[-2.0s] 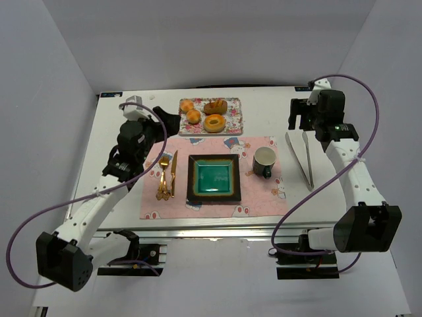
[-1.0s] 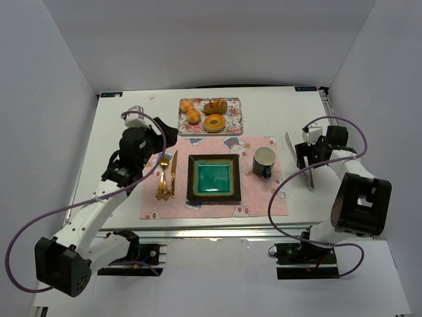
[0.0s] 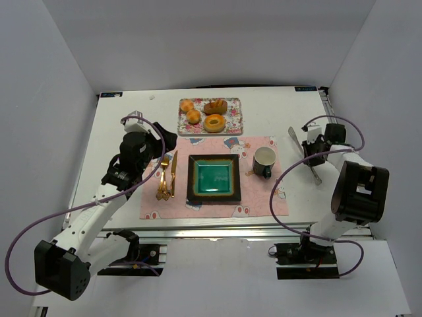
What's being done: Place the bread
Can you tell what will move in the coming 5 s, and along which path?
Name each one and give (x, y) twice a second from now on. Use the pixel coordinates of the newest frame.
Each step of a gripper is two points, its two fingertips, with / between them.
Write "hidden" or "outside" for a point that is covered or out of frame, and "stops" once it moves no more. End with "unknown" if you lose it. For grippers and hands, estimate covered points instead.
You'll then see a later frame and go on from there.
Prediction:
metal tongs: (305, 156) (279, 106) (251, 103) (243, 105) (239, 105) (238, 105) (236, 109) (237, 103) (232, 147) (240, 172) (239, 179)
oblong bread loaf: (216, 107) (216, 107) (216, 107) (216, 107) (216, 107) (216, 107) (216, 109) (211, 104) (205, 146) (214, 172) (211, 182)
robot's left gripper: (161, 140)/(175, 135) (160, 140)/(175, 134) (158, 139)/(173, 133) (157, 139)/(172, 133) (158, 141)/(173, 134) (158, 141)/(173, 134) (158, 141)/(173, 134) (157, 140)/(171, 133) (160, 136)/(165, 134) stops
robot's right gripper: (305, 161)/(307, 160) (280, 112)/(285, 107) (253, 109)/(256, 102) (248, 110)/(249, 102) (246, 108)/(247, 99) (245, 108)/(247, 99) (245, 112)/(246, 105) (247, 108)/(247, 105) (251, 163)/(252, 161) (252, 177)/(253, 170) (252, 186)/(252, 175)

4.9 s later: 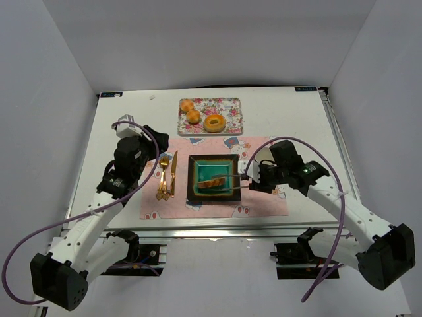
metal tongs: (239, 182) (237, 167) (245, 135) (286, 129) (302, 130) (302, 133) (301, 135) (301, 135) (301, 137) (300, 143) (299, 150)
robot's left gripper: (156, 140)/(167, 134) (157, 141)/(168, 136) (165, 139)/(165, 139) (171, 142)/(171, 142) (166, 144)/(176, 140) stops
robot's right gripper: (251, 187)/(252, 176) (249, 173)/(250, 164) (257, 141)/(258, 140) (295, 129)/(296, 128) (301, 135)/(303, 134) (301, 138)/(302, 138) (301, 140)/(302, 140) (301, 140)/(303, 140) (301, 141)/(302, 141) (299, 151)/(301, 151) (295, 160)/(304, 159)

